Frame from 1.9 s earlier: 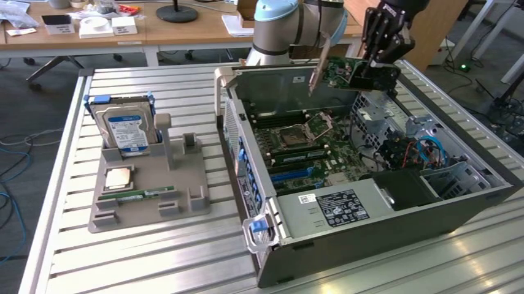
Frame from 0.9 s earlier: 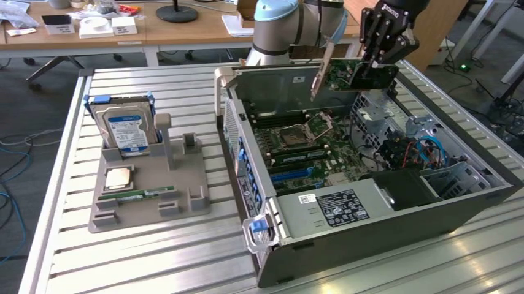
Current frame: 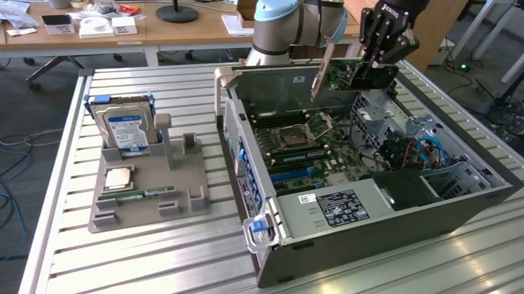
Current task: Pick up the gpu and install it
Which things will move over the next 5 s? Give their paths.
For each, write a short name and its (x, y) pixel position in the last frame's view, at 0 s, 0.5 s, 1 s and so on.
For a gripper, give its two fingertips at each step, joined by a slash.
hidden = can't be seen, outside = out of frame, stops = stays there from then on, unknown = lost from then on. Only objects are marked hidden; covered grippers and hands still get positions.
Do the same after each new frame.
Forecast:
green graphics card with black fan: (356, 75) (356, 76) (355, 77) (354, 80) (350, 84) (348, 86) (346, 87) stops
gripper: (363, 68)/(367, 74) (363, 69)/(367, 74) (362, 70)/(366, 75) (359, 73)/(364, 78) (356, 75)/(361, 81) (353, 78)/(357, 83) (351, 80)/(355, 85) stops

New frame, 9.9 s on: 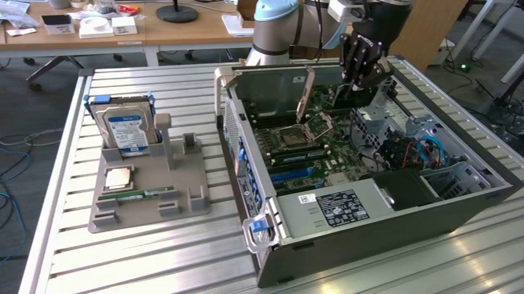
green graphics card with black fan: (338, 97) (338, 98) (337, 98) (337, 99) (337, 100) (335, 100) (333, 101) (331, 102) (329, 103) stops
gripper: (345, 89)/(349, 95) (345, 89)/(349, 95) (344, 90)/(348, 95) (344, 91)/(348, 96) (343, 92)/(347, 97) (343, 93)/(347, 98) (342, 93)/(346, 99) (339, 94)/(343, 100) (336, 95)/(340, 100) stops

